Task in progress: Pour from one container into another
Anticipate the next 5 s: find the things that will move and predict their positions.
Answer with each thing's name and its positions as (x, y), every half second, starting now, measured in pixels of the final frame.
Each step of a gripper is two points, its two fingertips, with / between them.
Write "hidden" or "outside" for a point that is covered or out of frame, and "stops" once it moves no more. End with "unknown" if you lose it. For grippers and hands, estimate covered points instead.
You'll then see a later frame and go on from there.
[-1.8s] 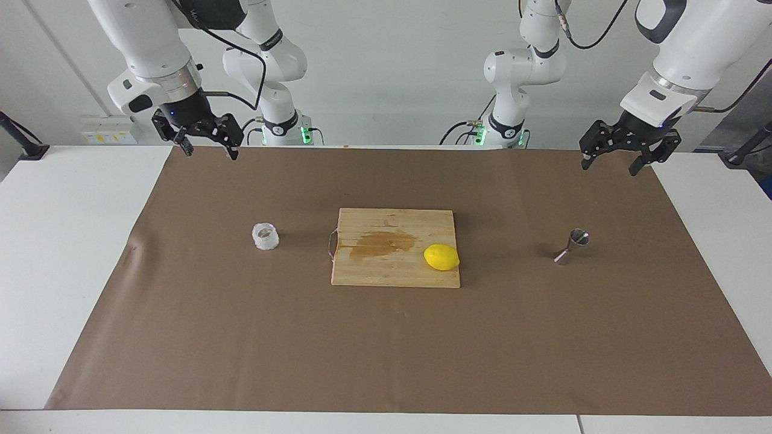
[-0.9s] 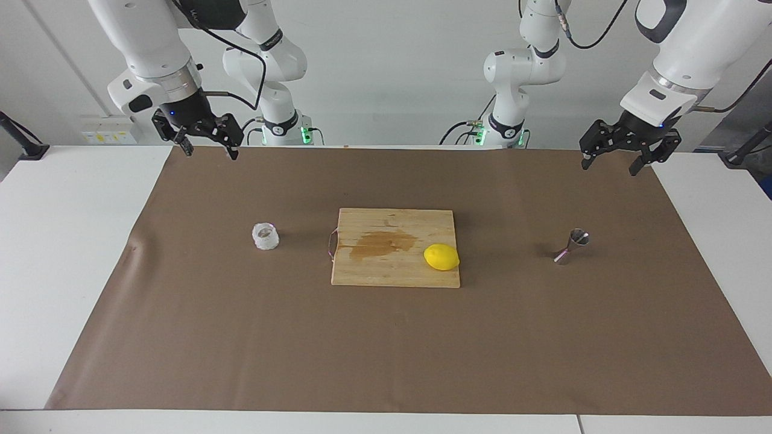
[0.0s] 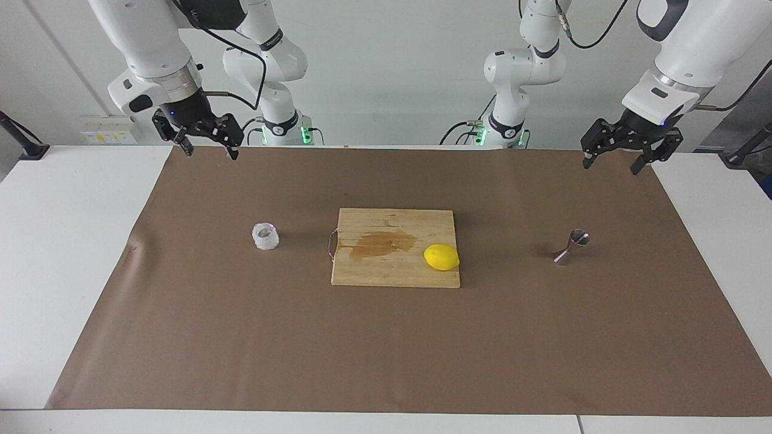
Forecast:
robot's left gripper: (589, 165)/(633, 170) (597, 170)/(640, 174) (612, 192)/(645, 190) (628, 212)/(642, 198) (636, 226)/(631, 205) (623, 235)/(610, 212) (615, 250)/(597, 223) (596, 253)/(579, 225) (588, 254)/(572, 226) stops

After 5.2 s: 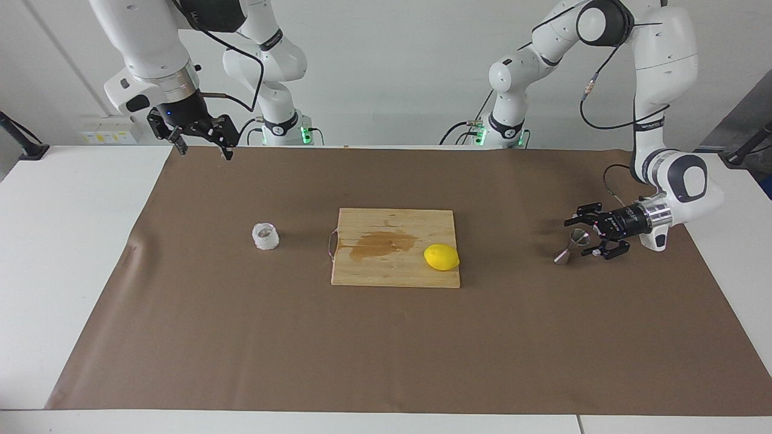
metal jigger: (572, 246) (572, 246) (572, 246) (571, 246) (569, 245) (564, 243) (554, 238) (524, 230) (468, 219) (428, 213) (406, 211)
robot's left gripper: (583, 253)/(566, 226) (583, 254)/(566, 227) (580, 253)/(565, 228) (576, 250)/(565, 232) (574, 248)/(566, 236) (572, 249)/(564, 236) (558, 241)/(550, 228) (520, 230)/(514, 216) (469, 220)/(462, 207) (424, 217)/(415, 204) (402, 216)/(394, 204)

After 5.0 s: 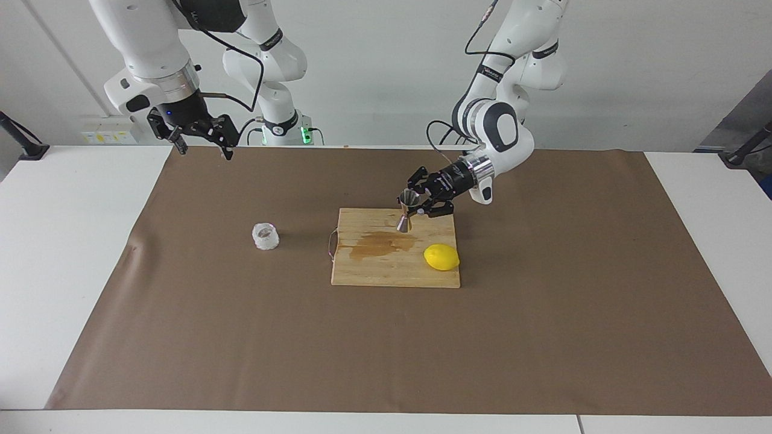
metal jigger: (407, 211) (389, 216) (385, 221) (384, 225) (385, 225) stops
robot's left gripper: (403, 216)/(395, 204) (388, 219)/(381, 208) (383, 226)/(376, 214) (382, 229)/(375, 218) (385, 233)/(375, 215) (392, 237)/(376, 211) (401, 240)/(385, 216) (412, 242)/(398, 217) (433, 238)/(422, 210) (468, 227)/(463, 199) (500, 224)/(499, 197)
robot's right gripper: (186, 151)/(229, 156) (186, 151)/(229, 156) (186, 151)/(229, 156) (187, 152)/(230, 155) (189, 156)/(233, 154) (196, 170)/(238, 157) (208, 189)/(240, 165) (227, 218)/(248, 191) (239, 243)/(251, 215) (250, 248)/(259, 221) (256, 251)/(265, 225)

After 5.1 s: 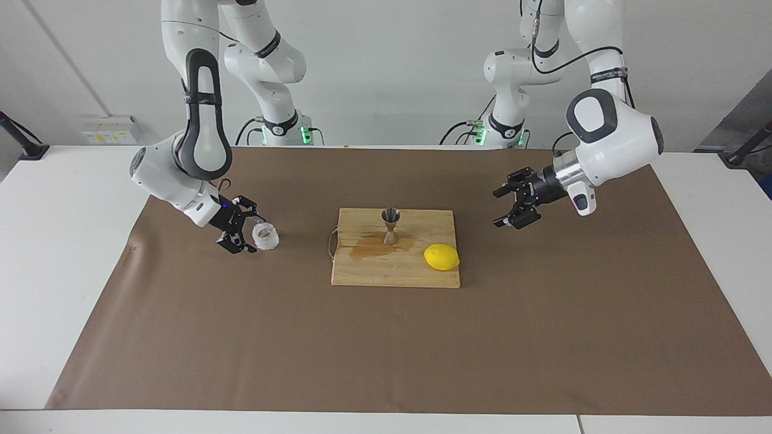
small white cup: (265, 236) (265, 236) (265, 236) (265, 236) (267, 235) (272, 236) (289, 233) (307, 231) (342, 224) (361, 217) (370, 214)
robot's left gripper: (502, 224)/(502, 198) (523, 227)/(530, 202) (535, 231)/(551, 209) (560, 231)/(587, 215) (589, 224)/(625, 214) (595, 201)/(640, 199) (596, 183)/(641, 185) (602, 178)/(647, 180) (611, 157)/(656, 158) stops
robot's right gripper: (257, 251)/(265, 225) (261, 251)/(269, 225) (265, 252)/(273, 226) (268, 250)/(274, 231) (270, 248)/(274, 234) (276, 250)/(280, 235) (293, 247)/(298, 231) (318, 247)/(325, 231) (338, 240)/(345, 225) (354, 233)/(361, 219) (361, 229)/(367, 216)

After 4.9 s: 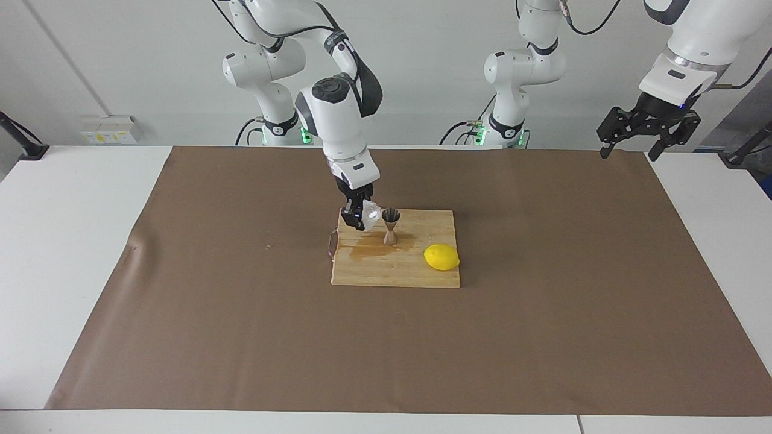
robot's right gripper: (361, 230)/(367, 216) (363, 224)/(367, 211) (366, 223)/(368, 210) (370, 229)/(370, 216) (371, 229)/(369, 217) (372, 226)/(369, 215) (371, 227)/(367, 216) (370, 228)/(366, 217) (372, 227)/(367, 216) (373, 226)/(368, 215) (377, 220)/(371, 209)

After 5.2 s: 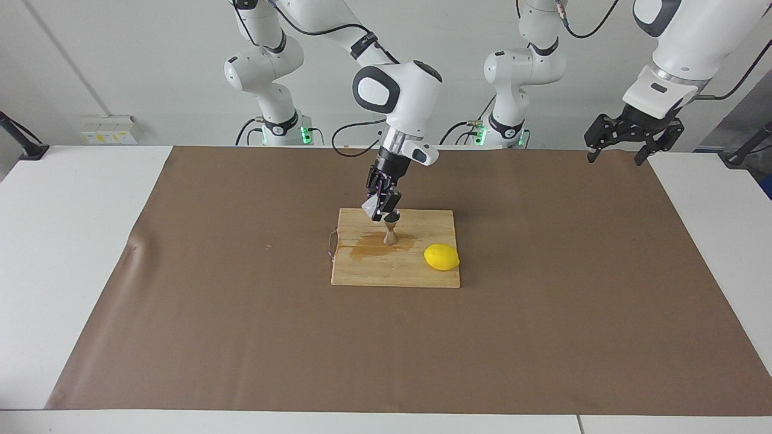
small white cup: (376, 206) (373, 210) (369, 209) (353, 210) (324, 220) (299, 228) (284, 228) (264, 229) (255, 230) stops
robot's right gripper: (376, 221)/(370, 210) (372, 224)/(367, 212) (367, 221)/(365, 209) (350, 224)/(351, 209) (320, 236)/(322, 221) (299, 243)/(301, 227) (282, 242)/(285, 227) (265, 242)/(268, 227) (257, 243)/(260, 228) (252, 248)/(259, 220) (229, 247)/(241, 220)

